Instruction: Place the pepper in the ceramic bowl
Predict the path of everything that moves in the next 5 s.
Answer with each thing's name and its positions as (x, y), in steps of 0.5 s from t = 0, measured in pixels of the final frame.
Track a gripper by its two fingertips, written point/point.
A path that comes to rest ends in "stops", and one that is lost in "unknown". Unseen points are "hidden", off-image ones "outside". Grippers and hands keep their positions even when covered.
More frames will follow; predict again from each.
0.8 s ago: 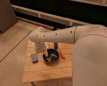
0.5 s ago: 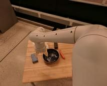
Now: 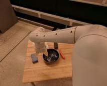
robot's right gripper: (37, 57)/(48, 56) (37, 57)/(48, 56) (37, 57)/(48, 56) (37, 56)/(48, 55) (36, 53)/(47, 52) (36, 53)/(47, 52) (45, 52)/(55, 51) (51, 51)/(61, 48) (55, 50)/(65, 49) (64, 48)/(73, 49) (63, 49)/(72, 49)

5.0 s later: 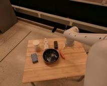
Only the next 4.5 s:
red pepper: (62, 54) (62, 54) (63, 55) (63, 53) (65, 47) (61, 49) (53, 48) hidden hidden hidden
robot's right gripper: (63, 49)/(72, 49) (60, 53)/(68, 51) (60, 54)/(65, 52) (62, 52)/(63, 52) (63, 45)/(64, 44) (59, 46)/(59, 46) (51, 47)/(51, 46) (48, 51)/(48, 51) (48, 54)/(49, 53) (46, 56)/(53, 53)

